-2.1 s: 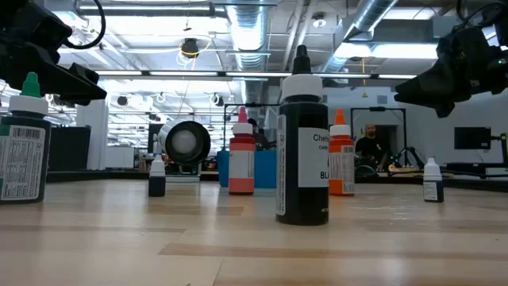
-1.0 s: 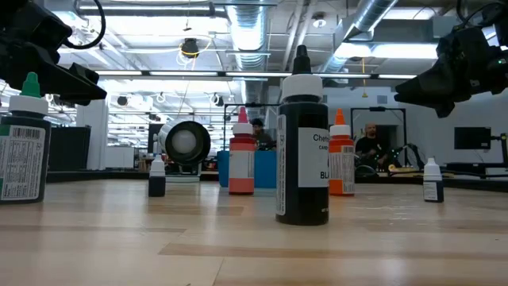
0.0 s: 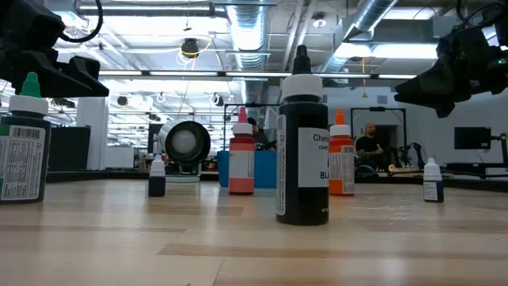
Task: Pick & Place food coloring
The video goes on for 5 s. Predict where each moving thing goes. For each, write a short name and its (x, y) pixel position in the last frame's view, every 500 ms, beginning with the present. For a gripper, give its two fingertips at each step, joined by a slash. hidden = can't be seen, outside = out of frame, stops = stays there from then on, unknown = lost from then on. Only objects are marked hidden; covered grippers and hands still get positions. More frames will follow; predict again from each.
robot's right gripper: (396, 93)/(394, 99) (396, 93)/(394, 99) (394, 82)/(393, 92) (393, 65)/(391, 74) (389, 64)/(386, 71) (349, 64)/(345, 70) (355, 111)/(346, 117) (348, 130)/(339, 135) (340, 132)/(333, 137) (339, 136)/(335, 139) (339, 137)/(335, 139)

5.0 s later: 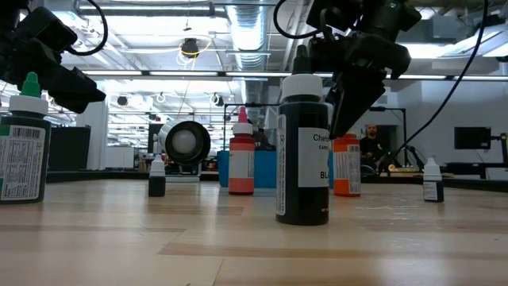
orange food coloring bottle: (346, 155) (340, 140) (314, 83) hidden hidden hidden hidden hidden hidden hidden hidden
robot's right gripper: (339, 137)/(335, 139) (332, 119)/(329, 122) (309, 68)/(308, 71) (312, 80)/(312, 82) (305, 99)/(306, 100) (302, 124)/(303, 125) (307, 139)/(308, 139) (311, 147)/(312, 146) (311, 147)/(312, 146) (313, 147)/(315, 147) (313, 110)/(316, 111)

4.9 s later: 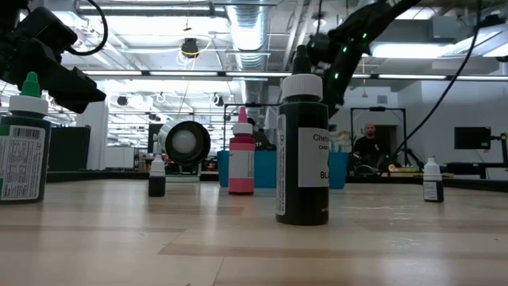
robot's left gripper: (104, 99)/(91, 91) (104, 99)/(91, 91) (105, 97)/(92, 89) (113, 70)/(100, 60) (119, 44)/(106, 31) (141, 19)/(130, 4) (201, 4)/outside (251, 63)/(251, 53) (243, 77)/(244, 68) (235, 87)/(235, 80) (232, 119)/(231, 116)
robot's right gripper: (312, 124)/(315, 124) (330, 63)/(332, 66) (354, 58)/(356, 63) (372, 58)/(372, 66) (403, 51)/(400, 63) (417, 52)/(412, 65) stops

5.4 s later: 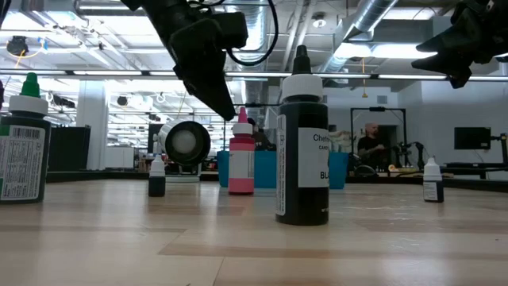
pink food coloring bottle: (242, 153) (243, 153) (243, 153) (243, 153) (249, 154) (251, 154) (254, 142) (257, 130) (271, 71) (279, 55) hidden
robot's left gripper: (231, 121)/(233, 118) (230, 128)/(235, 123) (229, 129)/(235, 122) (237, 130)/(245, 121) (248, 151)/(256, 144) (256, 146)/(266, 139) (260, 143)/(264, 140) (270, 117)/(275, 113) (277, 63)/(283, 59) (284, 48)/(291, 43) (308, 72)/(314, 69)

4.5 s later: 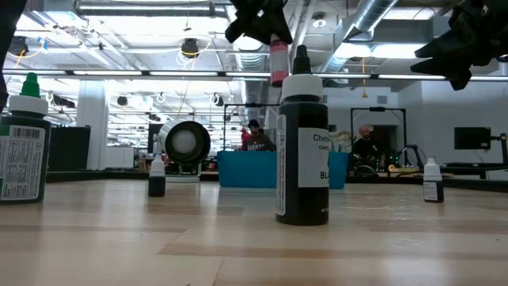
robot's left gripper: (284, 48)/(291, 43) (308, 72)/(314, 69) (310, 105)/(316, 103) (304, 115)/(310, 114) (304, 133)/(310, 132) (305, 142)/(311, 142) (304, 140)/(311, 140) (304, 140)/(311, 140) (306, 134)/(314, 134) (300, 115)/(307, 115) (280, 93)/(286, 92)

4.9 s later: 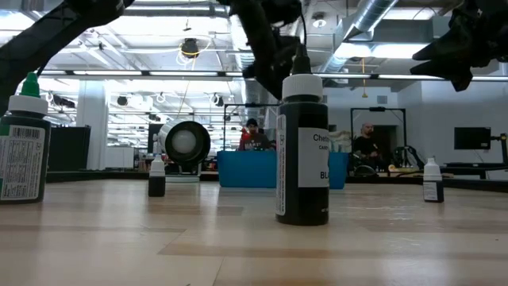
robot's left gripper: (282, 98)/(288, 97) (264, 84)/(269, 84) (235, 56)/(240, 56) (170, 50)/(176, 49) (112, 43)/(117, 37) (86, 15)/(89, 4) (14, 26)/(6, 4) outside outside (5, 110)/outside (14, 114)/(9, 101)

